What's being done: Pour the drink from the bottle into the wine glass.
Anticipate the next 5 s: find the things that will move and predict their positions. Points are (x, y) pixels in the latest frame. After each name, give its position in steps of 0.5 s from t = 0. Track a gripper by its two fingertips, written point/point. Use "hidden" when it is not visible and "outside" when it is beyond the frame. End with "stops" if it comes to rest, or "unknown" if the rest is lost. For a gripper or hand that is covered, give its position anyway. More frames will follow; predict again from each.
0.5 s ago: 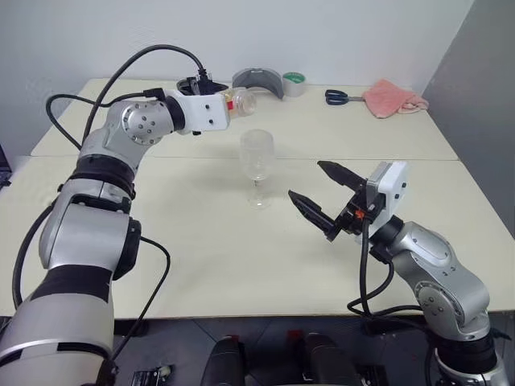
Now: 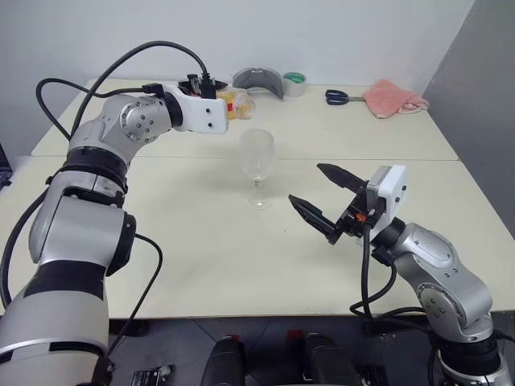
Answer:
clear plastic juice bottle: (215, 101) (217, 98) (219, 95) (218, 92) (214, 87) (212, 86) (213, 88) (214, 87) (215, 85) (212, 93) (192, 121)
left gripper: (228, 84)/(220, 115) (231, 84)/(220, 113) (234, 84)/(219, 111) (235, 82)/(218, 108) (234, 78)/(214, 104) (233, 78)/(213, 103) (233, 80)/(213, 105) (234, 76)/(215, 103) (235, 69)/(219, 98) (222, 70)/(220, 100) (188, 106)/(201, 121)
right gripper: (289, 195)/(316, 165) (290, 193)/(318, 164) (290, 192)/(319, 163) (292, 191)/(321, 163) (294, 191)/(324, 163) (295, 191)/(325, 163) (295, 191)/(324, 163) (295, 191)/(324, 163) (295, 191)/(324, 164) (295, 196)/(323, 168) (294, 208)/(321, 177)

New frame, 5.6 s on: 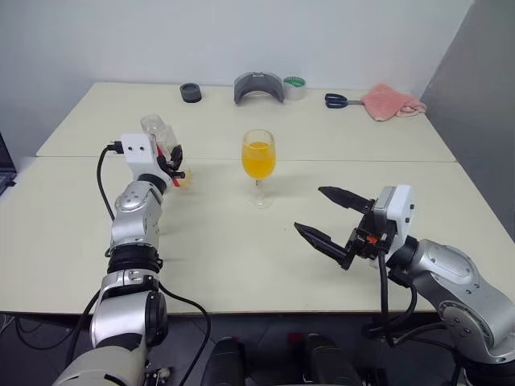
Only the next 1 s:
clear plastic juice bottle: (167, 154) (169, 164) (165, 165)
left gripper: (147, 150)/(179, 146) (144, 161)/(186, 158) (134, 205)/(183, 202)
right gripper: (294, 223)/(318, 189) (293, 218)/(318, 185) (316, 234)/(344, 208)

